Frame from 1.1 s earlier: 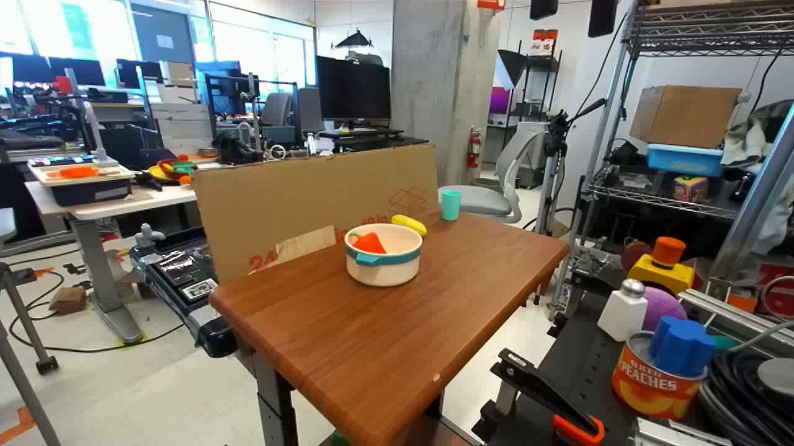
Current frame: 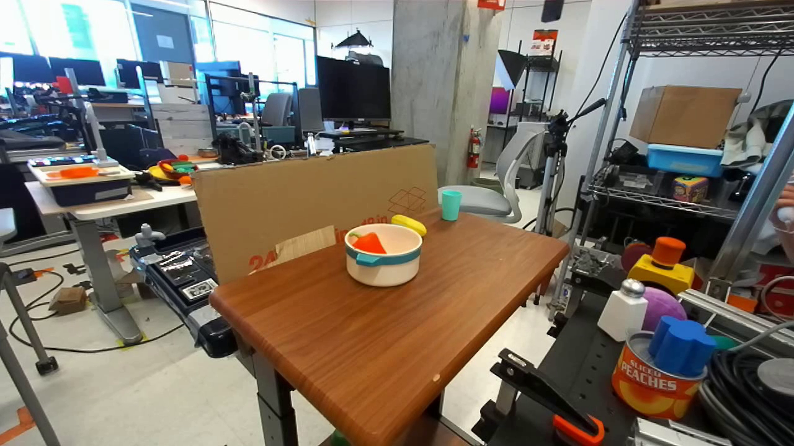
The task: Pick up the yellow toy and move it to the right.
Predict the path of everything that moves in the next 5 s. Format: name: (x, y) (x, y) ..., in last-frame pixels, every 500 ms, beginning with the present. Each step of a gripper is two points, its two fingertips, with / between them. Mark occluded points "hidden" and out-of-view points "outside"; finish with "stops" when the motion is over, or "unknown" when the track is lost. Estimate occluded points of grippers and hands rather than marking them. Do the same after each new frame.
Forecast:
yellow toy corn: (409, 225) (409, 225) (409, 225) (409, 225) (409, 225) (409, 225) (409, 225) (410, 225) (411, 223) (405, 206) (408, 183)
gripper: (547, 19)/(490, 1) (477, 31)/(429, 15) (445, 85)/(403, 77) (431, 134)/(392, 133) (432, 168)/(396, 173) (428, 193)/(392, 200) (429, 207)/(394, 216) (434, 216)/(399, 227) (422, 220)/(404, 227) (420, 213)/(409, 217) (402, 170)/(389, 174)

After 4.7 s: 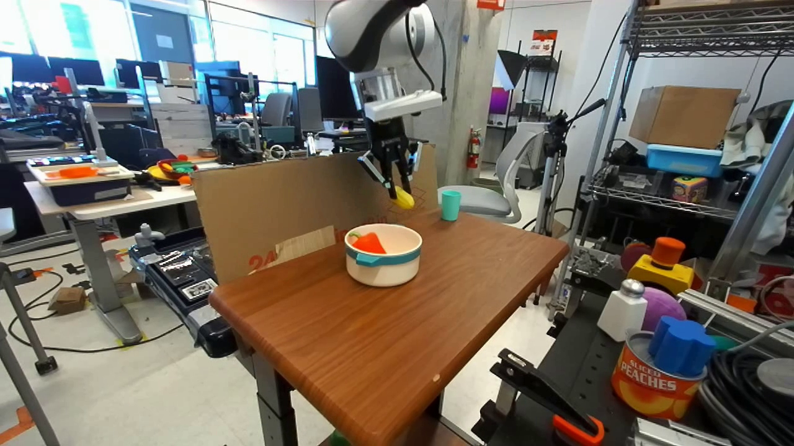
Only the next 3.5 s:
yellow toy corn: (402, 198) (416, 173) (478, 199) (529, 222) (535, 225) (526, 226) (522, 232) (519, 230)
gripper: (407, 193)/(396, 197) (423, 166)/(410, 171) (486, 186)/(474, 193) (534, 215)/(524, 224) (539, 218)/(529, 227) (526, 218)/(518, 227) (523, 223)/(515, 232) (516, 205)/(497, 228)

